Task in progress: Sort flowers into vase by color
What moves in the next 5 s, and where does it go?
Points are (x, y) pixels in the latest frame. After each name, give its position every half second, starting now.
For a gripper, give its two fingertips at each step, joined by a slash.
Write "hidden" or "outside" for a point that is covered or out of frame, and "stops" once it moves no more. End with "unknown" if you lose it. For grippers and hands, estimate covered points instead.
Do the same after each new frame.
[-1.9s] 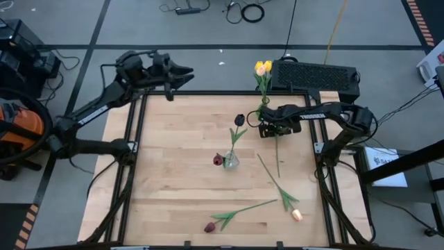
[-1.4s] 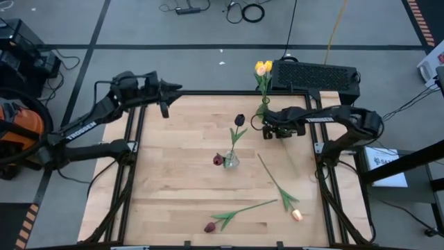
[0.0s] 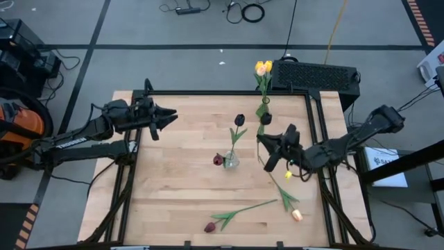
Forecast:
black tulip: (262, 134) (250, 137) (241, 137) (234, 145) (231, 148) (232, 144) (232, 136) stops
robot's left gripper: (176, 111)/(177, 116) (176, 112)/(177, 117) (176, 112)/(177, 117) (176, 112)/(177, 117) (176, 114)/(177, 119) (176, 114)/(177, 119) (176, 114)/(177, 119) (176, 114)/(177, 118) (180, 119)/(181, 124) (180, 121)/(181, 126) (177, 129)/(178, 134)
robot's right gripper: (258, 135)/(258, 135) (246, 139)/(246, 139) (237, 139)/(237, 138) (229, 147)/(229, 147) (229, 149)/(229, 149) (228, 150)/(231, 145) (235, 153)/(239, 146) (249, 163)/(251, 156) (254, 178)/(256, 171) (246, 196)/(246, 188) (227, 210)/(226, 203)

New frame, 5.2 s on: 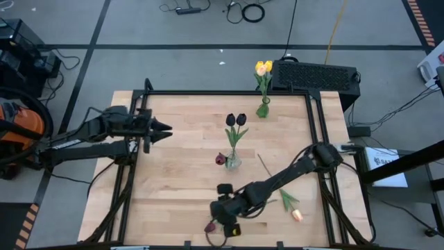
burgundy tulip: (232, 216) (232, 216) (232, 216) (233, 217) (234, 219) (235, 222) (235, 208) (239, 187) (259, 156) (274, 141) (272, 143)
robot's left gripper: (172, 129)/(172, 134) (164, 136)/(163, 142) (164, 127)/(164, 134) (172, 144)/(170, 151) (167, 158)/(164, 165) (165, 164)/(162, 171) stops
robot's right gripper: (220, 218)/(218, 210) (220, 223)/(219, 215) (222, 225)/(221, 218) (220, 225)/(220, 221) (220, 225)/(220, 223) (219, 224)/(219, 223) (220, 207)/(220, 207) (244, 166)/(244, 166) (258, 142)/(258, 142) (279, 128)/(279, 128) (273, 131)/(273, 131)

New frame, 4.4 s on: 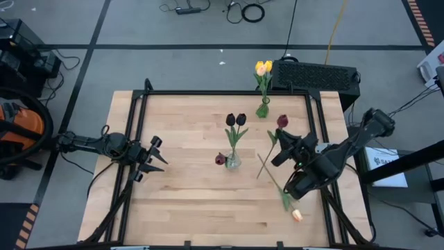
burgundy tulip: (274, 141) (272, 142) (271, 144) (267, 143) (261, 140) (254, 137) (244, 141) (233, 146) (229, 150) stops
robot's right gripper: (278, 129)/(278, 129) (277, 128)/(277, 128) (271, 134)/(271, 134) (262, 132)/(262, 132) (277, 123)/(277, 123) (260, 127)/(260, 127) (246, 125)/(246, 125) (231, 139)/(231, 139) (226, 145)/(226, 144) (226, 144)/(227, 142) (227, 145)/(229, 138)

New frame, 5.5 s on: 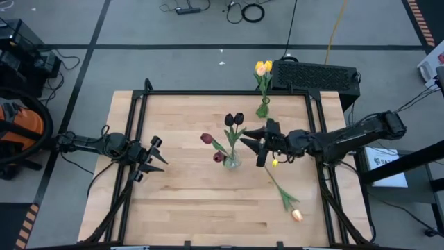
robot's right gripper: (240, 139)/(242, 133) (262, 167)/(265, 167) (279, 187)/(280, 186) (280, 192)/(284, 188) (286, 195)/(282, 188) (289, 185)/(280, 178) (294, 188)/(284, 188) (290, 194)/(281, 196) (291, 193)/(282, 195) (289, 193)/(281, 196) (289, 194)/(286, 195)

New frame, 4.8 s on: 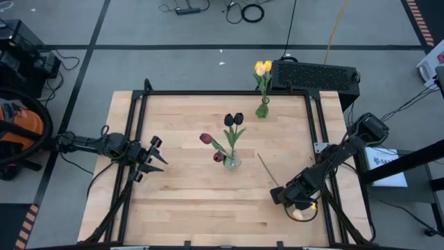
peach tulip: (283, 193) (271, 197) (265, 183) (268, 143) (270, 105) (272, 91) (275, 82) (276, 74) (274, 74) (270, 75) (265, 78)
robot's left gripper: (168, 165)/(164, 171) (168, 165)/(164, 171) (168, 165)/(164, 171) (168, 165)/(164, 171) (171, 157)/(168, 164) (172, 140)/(173, 147) (173, 137)/(173, 144) stops
robot's right gripper: (290, 194)/(282, 196) (285, 196)/(285, 196) (255, 192)/(255, 192) (268, 132)/(268, 132) (272, 108)/(272, 108) (272, 84)/(272, 84) (269, 79)/(269, 79) (274, 74)/(274, 74) (278, 70)/(279, 70) (271, 71)/(271, 71) (263, 79)/(263, 79)

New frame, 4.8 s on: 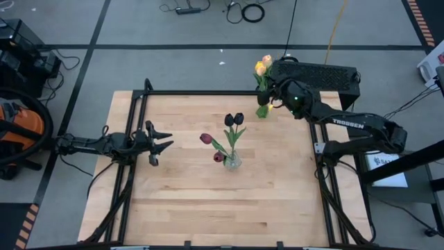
robot's right gripper: (266, 75)/(266, 75) (263, 83)/(263, 83) (263, 84)/(265, 83) (267, 83)/(272, 80) (266, 94)/(271, 90) (271, 94)/(276, 90) (261, 124)/(262, 119) (266, 142)/(266, 137) (271, 150)/(271, 145) (277, 145)/(277, 139) (277, 147)/(277, 140)

